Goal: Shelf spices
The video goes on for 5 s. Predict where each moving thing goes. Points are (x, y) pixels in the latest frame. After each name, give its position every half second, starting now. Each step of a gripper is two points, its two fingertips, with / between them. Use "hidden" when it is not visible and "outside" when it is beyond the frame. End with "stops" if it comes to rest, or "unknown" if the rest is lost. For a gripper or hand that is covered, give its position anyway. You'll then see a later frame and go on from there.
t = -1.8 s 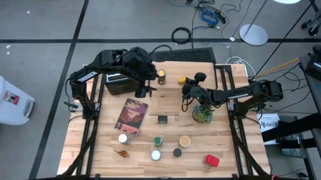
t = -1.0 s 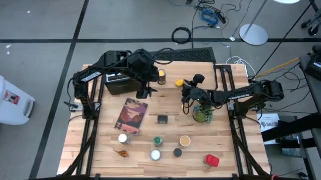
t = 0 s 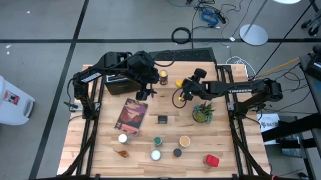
robot's right gripper: (186, 82)/(188, 78) (179, 83)/(183, 76) (176, 87)/(180, 77) (176, 86)/(180, 77) (177, 85)/(179, 78) (177, 83)/(178, 80) (177, 84)/(179, 80) (177, 82)/(180, 76) (177, 84)/(179, 78) stops

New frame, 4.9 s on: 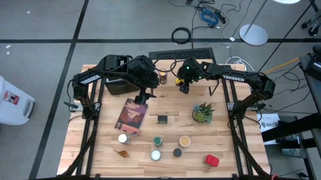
small yellow spice container: (179, 82) (179, 82) (179, 79) (177, 72) (172, 69) (167, 68) (164, 69) (162, 71) (161, 72) (161, 71) (162, 68)
robot's left gripper: (159, 84)/(156, 97) (159, 84)/(156, 97) (159, 84)/(156, 97) (157, 85)/(154, 97) (152, 87)/(149, 99) (144, 84)/(142, 97) (143, 85)/(140, 98) stops
robot's right gripper: (177, 86)/(179, 80) (178, 85)/(179, 80) (176, 81)/(178, 75) (176, 74)/(178, 67) (170, 72)/(171, 66) (165, 72)/(166, 66) (163, 73)/(163, 67) (161, 75)/(162, 68) (160, 76)/(160, 70) (160, 76)/(161, 69) (161, 71)/(161, 65)

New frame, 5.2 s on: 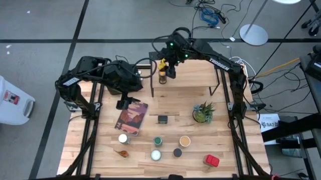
robot's right gripper: (161, 69)/(161, 63) (161, 72)/(162, 65) (161, 74)/(161, 68) (161, 75)/(161, 68) stops

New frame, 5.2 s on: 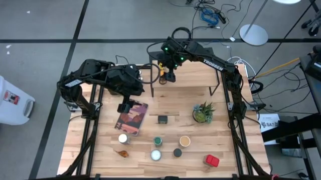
robot's left gripper: (144, 91)/(141, 104) (144, 91)/(141, 104) (144, 90)/(141, 104) (144, 90)/(142, 103) (145, 89)/(142, 102) (147, 91)/(145, 104) (147, 91)/(145, 104) (150, 101)/(147, 114) (158, 116)/(157, 127) (161, 112)/(161, 122) (162, 115)/(162, 125)
robot's right gripper: (161, 77)/(161, 67) (161, 75)/(161, 65) (171, 59)/(173, 48) (173, 62)/(175, 56) (165, 62)/(165, 57) (164, 65)/(164, 59) (168, 61)/(168, 57) (188, 74)/(188, 70) (195, 96)/(194, 91) (199, 107)/(198, 102) (198, 107)/(197, 103)

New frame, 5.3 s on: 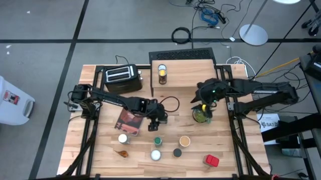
dark rectangular spice tin: (162, 120) (162, 120) (163, 118) (163, 113) (164, 107) (167, 106) stops
robot's left gripper: (160, 113)/(160, 123) (160, 115)/(160, 125) (162, 117)/(162, 123) (162, 115)/(162, 119) (163, 103)/(163, 108) (166, 103)/(166, 107) (168, 103)/(168, 107) (170, 102)/(169, 107) (169, 103)/(169, 108) stops
robot's right gripper: (192, 109)/(191, 103) (178, 117)/(177, 108) (180, 115)/(179, 108) (182, 113)/(181, 106) (175, 110)/(174, 102) (172, 105)/(171, 97) (172, 107)/(171, 99) (172, 111)/(171, 103) (170, 108)/(169, 101) stops

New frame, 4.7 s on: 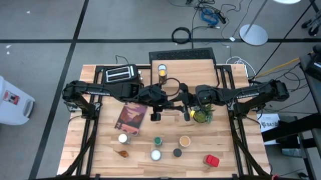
dark rectangular spice tin: (169, 105) (169, 105) (173, 99) (182, 90) (187, 84) (189, 78) (190, 71) (188, 66) (182, 64) (180, 62) (180, 61)
robot's left gripper: (169, 103)/(168, 108) (168, 103)/(168, 110) (165, 99)/(164, 106) (155, 89)/(156, 97) (152, 93)/(153, 101) (150, 100)/(152, 108) (152, 97)/(154, 105) (152, 97)/(154, 105) (156, 105)/(157, 112) stops
robot's right gripper: (168, 106)/(168, 102) (169, 105)/(168, 101) (173, 99)/(173, 94) (183, 91)/(183, 86) (187, 85)/(188, 81) (192, 75)/(194, 71) (194, 68)/(196, 64) (187, 68)/(189, 65) (181, 62)/(182, 59) (178, 60)/(178, 57) (181, 59)/(182, 56)

